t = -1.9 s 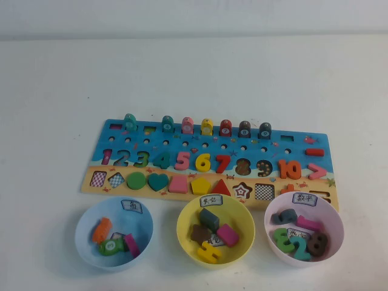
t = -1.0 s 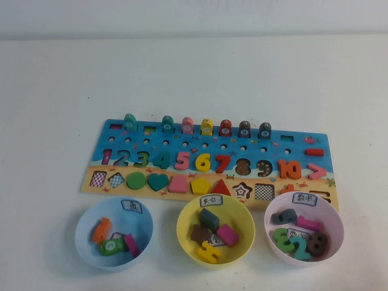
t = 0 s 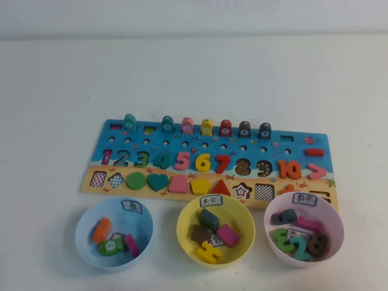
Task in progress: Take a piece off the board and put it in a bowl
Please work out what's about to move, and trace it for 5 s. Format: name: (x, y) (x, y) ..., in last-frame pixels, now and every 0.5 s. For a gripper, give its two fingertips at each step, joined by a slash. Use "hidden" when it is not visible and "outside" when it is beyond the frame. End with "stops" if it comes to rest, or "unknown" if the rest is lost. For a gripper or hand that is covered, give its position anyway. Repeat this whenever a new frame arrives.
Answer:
robot's right gripper: outside outside (314, 132)/(314, 132) (304, 144)/(307, 143) (278, 158)/(301, 158) (278, 170)/(302, 170) (278, 168)/(302, 168) (284, 165)/(307, 165) (281, 171)/(304, 171) (282, 170)/(301, 171) (282, 166)/(301, 167)

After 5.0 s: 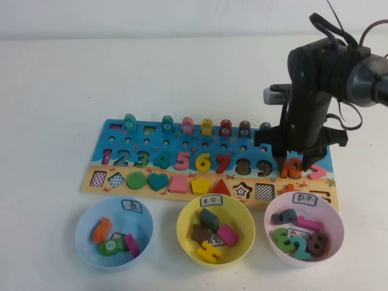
orange number 10 piece: (292, 167) (250, 173) (221, 181) (230, 199) (302, 224) (299, 215) (297, 226) stops
robot's right gripper: (282, 166)/(301, 167) (262, 150)/(282, 145) (197, 195)/(215, 183) (217, 201)/(234, 188) (295, 225)/(315, 213) (286, 216)/(308, 210) (297, 195)/(320, 189) outside outside outside outside

